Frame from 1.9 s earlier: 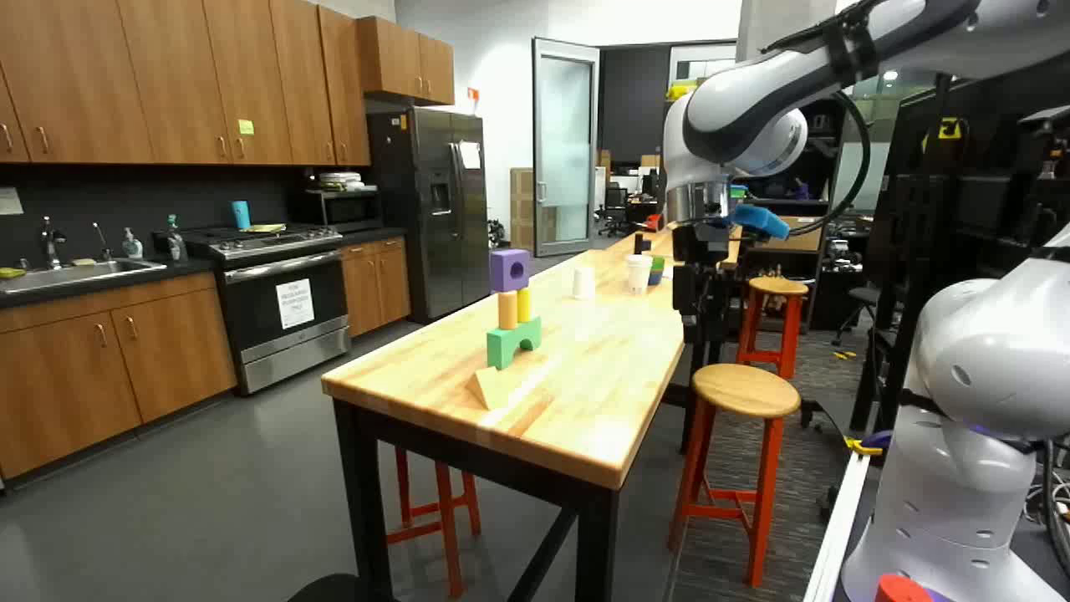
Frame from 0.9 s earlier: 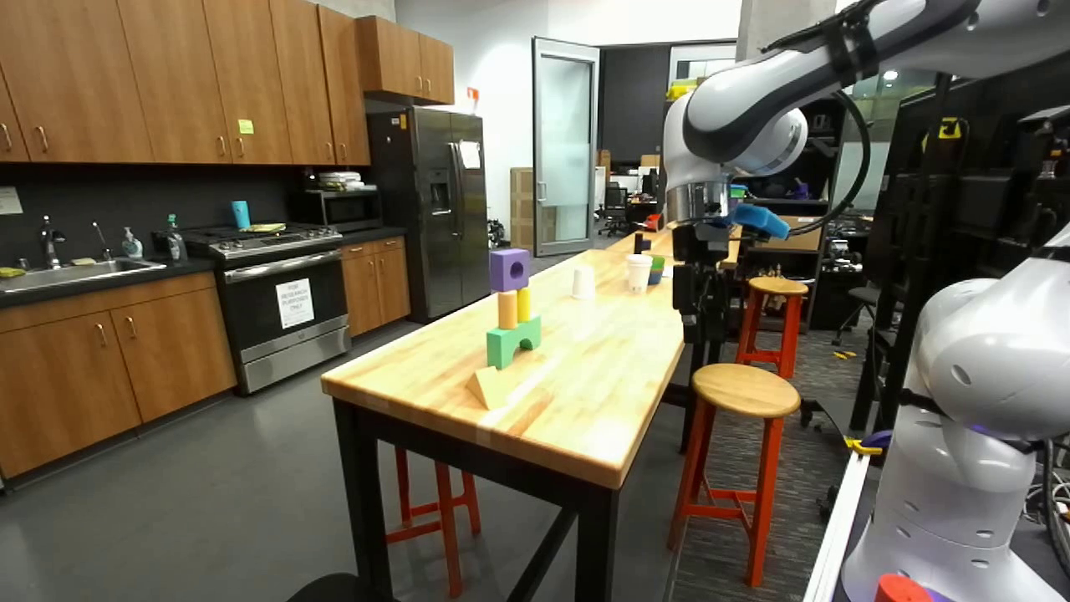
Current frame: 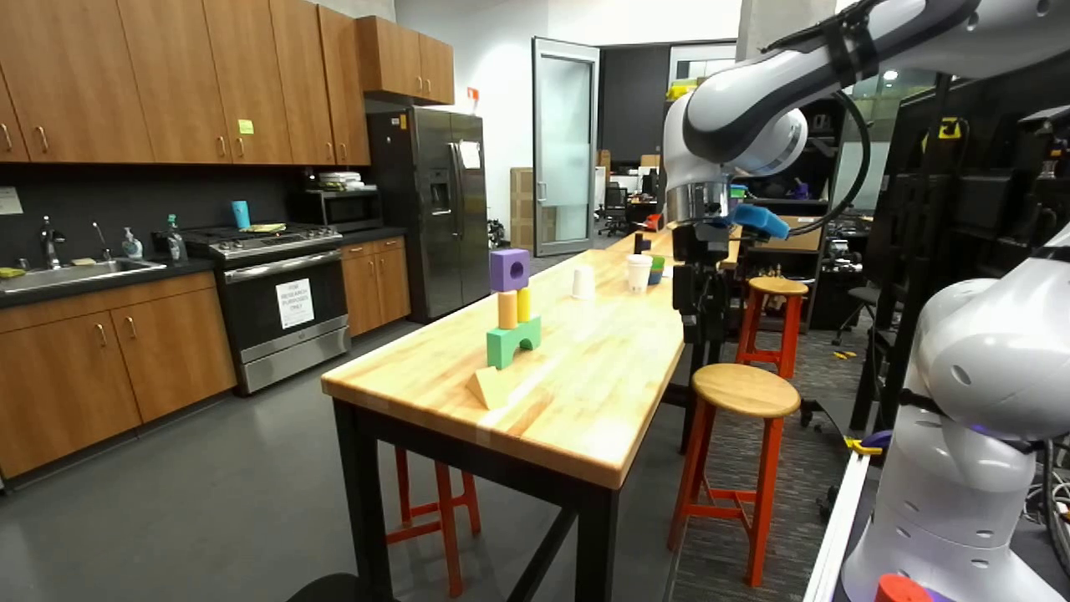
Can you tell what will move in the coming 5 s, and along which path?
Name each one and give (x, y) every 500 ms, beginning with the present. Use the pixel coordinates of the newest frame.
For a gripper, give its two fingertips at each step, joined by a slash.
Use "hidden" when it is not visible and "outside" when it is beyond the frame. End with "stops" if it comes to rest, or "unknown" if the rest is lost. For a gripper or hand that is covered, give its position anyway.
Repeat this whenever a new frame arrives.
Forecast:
gripper: (713, 343)/(692, 347) (713, 343)/(693, 348) (708, 362)/(686, 368) (675, 384)/(653, 393) (648, 387)/(624, 399) (634, 391)/(611, 406) (617, 388)/(593, 402) (592, 376)/(569, 391) (566, 379)/(542, 393) stops

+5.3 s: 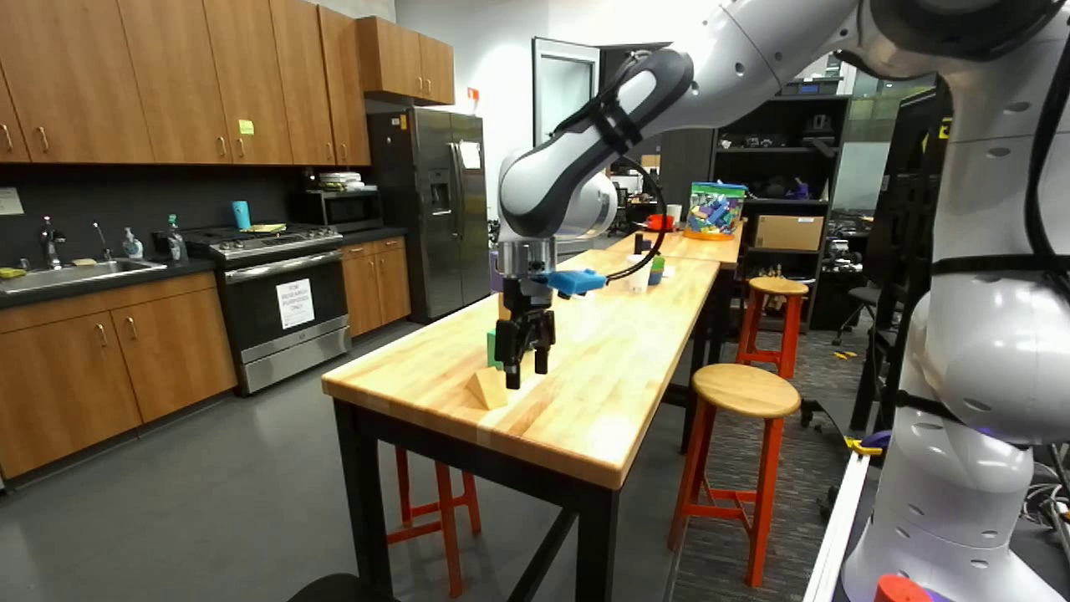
gripper: (540, 377)/(514, 391) (513, 377)/(487, 391) (500, 372)/(471, 386) (496, 374)/(460, 387) (494, 370)/(456, 384) (503, 362)/(465, 375) stops

